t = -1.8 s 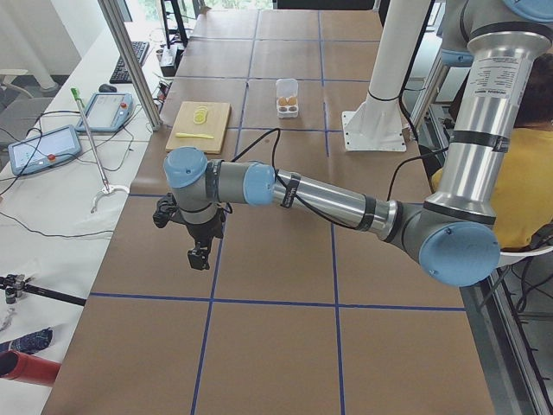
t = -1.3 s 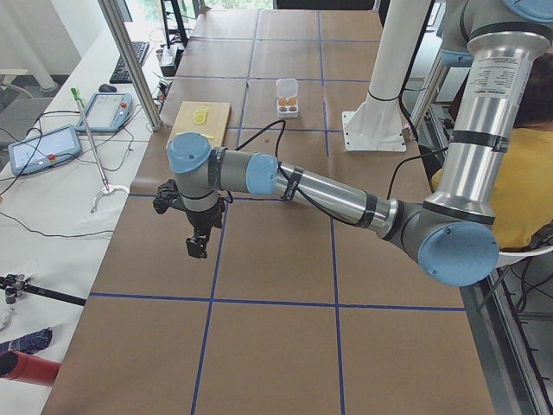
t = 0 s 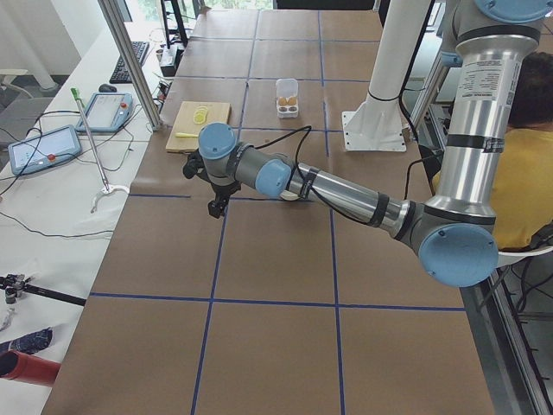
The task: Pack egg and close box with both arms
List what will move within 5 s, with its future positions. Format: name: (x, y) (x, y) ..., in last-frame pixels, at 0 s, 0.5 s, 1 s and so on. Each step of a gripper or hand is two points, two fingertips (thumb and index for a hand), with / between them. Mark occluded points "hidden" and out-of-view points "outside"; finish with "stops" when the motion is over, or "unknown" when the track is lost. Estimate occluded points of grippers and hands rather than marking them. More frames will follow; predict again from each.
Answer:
left gripper: (212, 215)/(219, 217) (246, 195)/(253, 196) (271, 181)/(277, 182) (276, 182)/(283, 183) (282, 183)/(289, 184) (285, 183)/(291, 185) (285, 183)/(292, 185) (286, 183)/(292, 184) (285, 180)/(291, 182) (284, 178)/(290, 179) (273, 163)/(278, 165)
person's hand: outside outside (505, 126)/(503, 117) (505, 127)/(502, 118) (505, 128)/(502, 119) (505, 128)/(502, 120) (505, 128)/(502, 120) (505, 129)/(502, 121) (499, 129)/(498, 120) (490, 129)/(492, 120) (482, 127)/(477, 116)

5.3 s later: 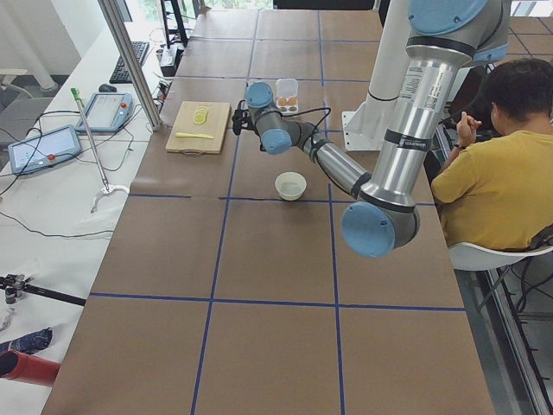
left gripper: (261, 149)/(266, 150) (280, 109)/(285, 111) (284, 105)/(290, 107) (288, 106)/(293, 108) (282, 110)/(287, 111) (262, 119)/(267, 120) (250, 124)/(255, 126) (241, 128)/(246, 130) (219, 155)/(225, 157) (194, 189)/(201, 192) (167, 206)/(175, 211)
right gripper: outside outside outside outside outside (274, 44)/(276, 44) (278, 62)/(281, 62) (284, 88)/(286, 88) (274, 72)/(277, 72) (259, 43)/(262, 43) (257, 26)/(259, 26)
person's hand: (478, 124)/(465, 113) (481, 120)/(483, 111) (489, 124)/(492, 116) (497, 128)/(499, 121) (502, 130)/(504, 123) (503, 128)/(505, 120) (504, 128)/(505, 120) (505, 129)/(505, 121) (504, 129)/(504, 121) (502, 129)/(502, 122) outside

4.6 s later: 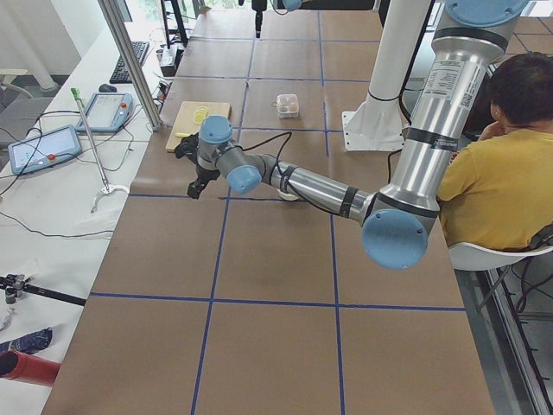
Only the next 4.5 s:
left gripper: (189, 195)/(196, 199) (162, 209)/(171, 213) (140, 215)/(151, 221) (132, 207)/(142, 213) (123, 199)/(133, 206) (131, 215)/(141, 221) (144, 236)/(153, 241) (156, 256)/(165, 260) (181, 271)/(191, 274) (201, 271)/(212, 273)
right gripper: (257, 38)/(259, 38) (257, 23)/(259, 23) (256, 13)/(258, 13) (256, 12)/(257, 12) (255, 11)/(257, 11) (254, 13)/(256, 13) (253, 14)/(255, 14) (252, 16)/(254, 16) stops

